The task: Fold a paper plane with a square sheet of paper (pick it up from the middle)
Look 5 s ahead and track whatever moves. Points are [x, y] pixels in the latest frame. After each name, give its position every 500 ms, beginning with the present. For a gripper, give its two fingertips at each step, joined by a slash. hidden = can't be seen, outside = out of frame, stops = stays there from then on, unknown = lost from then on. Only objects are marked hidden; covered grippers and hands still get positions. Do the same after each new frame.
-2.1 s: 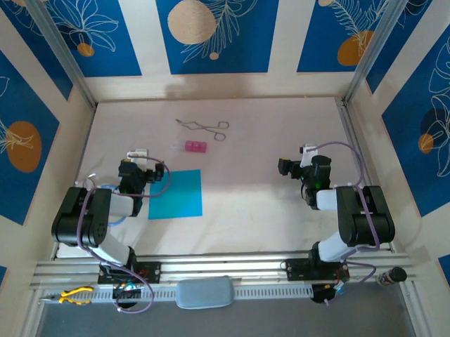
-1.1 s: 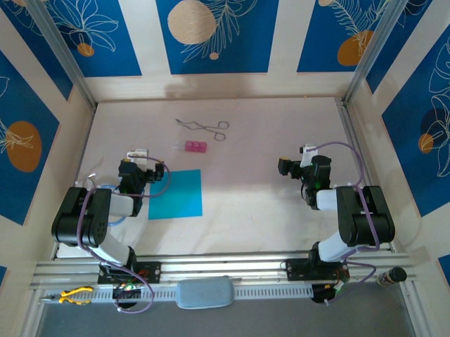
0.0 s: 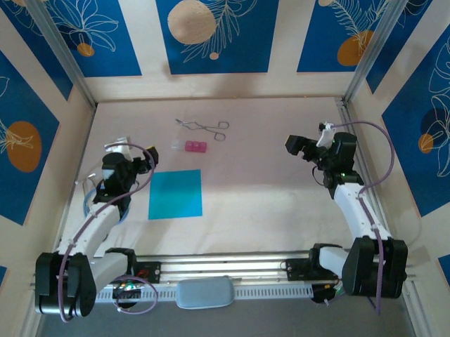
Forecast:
teal square sheet of paper: [175, 194] [175, 194] [175, 194] [188, 195] [208, 196] stops
robot's left gripper: [127, 154]/[150, 149] [157, 178]/[172, 173] [172, 193]/[187, 190] [189, 195]/[204, 194] [214, 192]/[230, 193] [200, 181]/[217, 182] [201, 186]/[219, 187] [202, 190]/[220, 193] stops
robot's right gripper: [289, 138]/[309, 142] [258, 155]/[273, 161] [251, 169]/[267, 175] [257, 181]/[273, 188] [266, 180]/[284, 189] [270, 170]/[282, 180] [253, 188]/[270, 197] [253, 190]/[271, 199] stops

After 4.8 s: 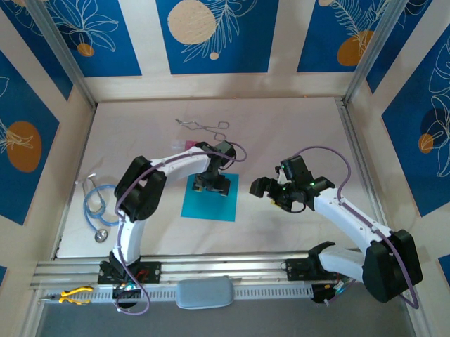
teal square sheet of paper: [210, 197] [210, 197] [211, 197] [211, 197] [212, 196] [214, 194] [236, 186] [243, 190] [236, 194] [229, 197] [227, 197]
robot's left gripper: [202, 191]/[221, 194] [203, 193]/[221, 196] [203, 193]/[221, 196] [205, 193]/[220, 196] [208, 193]/[218, 195] [212, 191]/[220, 192] [228, 183]/[236, 182] [236, 186]/[242, 184] [228, 193]/[235, 190] [216, 195]/[226, 193] [212, 195]/[222, 193]
robot's right gripper: [253, 192]/[272, 201] [253, 193]/[272, 202] [253, 193]/[273, 202] [254, 193]/[273, 203] [256, 194]/[277, 205] [259, 188]/[279, 200] [276, 181]/[293, 196] [269, 178]/[282, 189] [261, 183]/[273, 192] [252, 188]/[266, 196] [251, 191]/[264, 199]

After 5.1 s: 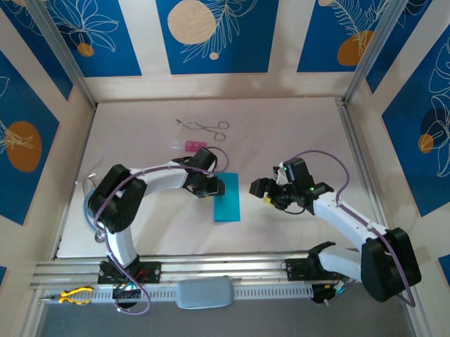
robot's left gripper: [212, 194]/[221, 193] [213, 192]/[223, 192] [213, 193]/[222, 194] [213, 193]/[222, 194] [212, 193]/[223, 194] [212, 194]/[223, 194] [212, 194]/[223, 194] [213, 194]/[223, 195] [213, 194]/[223, 195] [213, 194]/[223, 195] [205, 185]/[224, 186]
robot's right gripper: [250, 192]/[264, 199] [250, 191]/[264, 199] [250, 192]/[264, 200] [250, 192]/[264, 200] [250, 192]/[265, 200] [252, 193]/[264, 200] [250, 194]/[258, 199] [243, 192]/[244, 193] [236, 193]/[236, 193] [233, 196]/[234, 196] [237, 189]/[237, 189]

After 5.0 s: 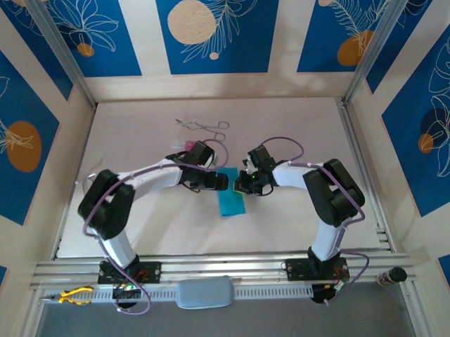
robot's left gripper: [206, 185]/[224, 186] [211, 177]/[219, 175] [223, 179]/[224, 179] [221, 188]/[221, 187] [217, 190]/[218, 190] [225, 193]/[225, 193] [220, 199]/[220, 199] [226, 202]/[226, 202] [221, 208]/[221, 208] [227, 205]/[228, 205] [223, 214]/[223, 214]

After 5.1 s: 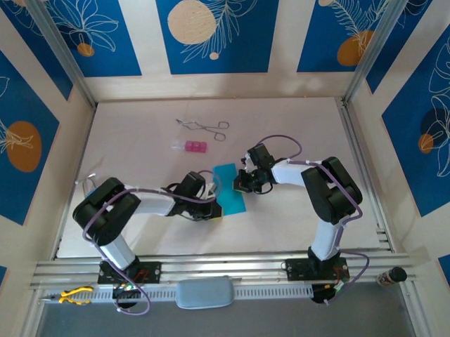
robot's left gripper: [222, 216]/[222, 216] [224, 195]/[224, 195] [224, 187]/[225, 187] [222, 192]/[223, 192] [222, 179]/[223, 179] [220, 184]/[220, 184] [217, 179]/[218, 179] [217, 177]/[218, 177] [217, 175]/[218, 174] [211, 171]/[212, 170] [206, 168]/[207, 167]

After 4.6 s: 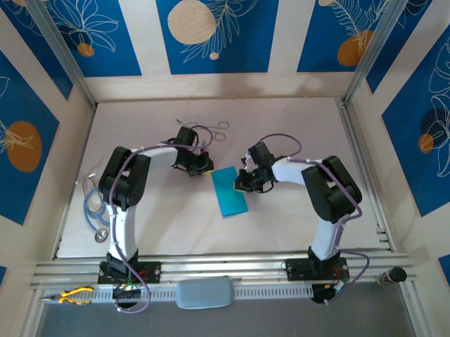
robot's left gripper: [211, 171]/[212, 170] [204, 166]/[206, 165] [220, 181]/[221, 180] [225, 206]/[226, 205] [223, 212]/[225, 212] [227, 213]/[228, 213] [221, 216]/[222, 216] [218, 175]/[219, 174] [225, 169]/[226, 168] [227, 173]/[228, 172] [223, 176]/[225, 175]
robot's right gripper: [237, 189]/[237, 189] [237, 189]/[237, 189] [237, 189]/[237, 189] [238, 189]/[238, 189] [238, 189]/[238, 189] [238, 189]/[238, 189] [239, 190]/[239, 190] [238, 187]/[241, 188] [244, 187]/[251, 190] [248, 191]/[253, 194] [248, 198]/[252, 201]

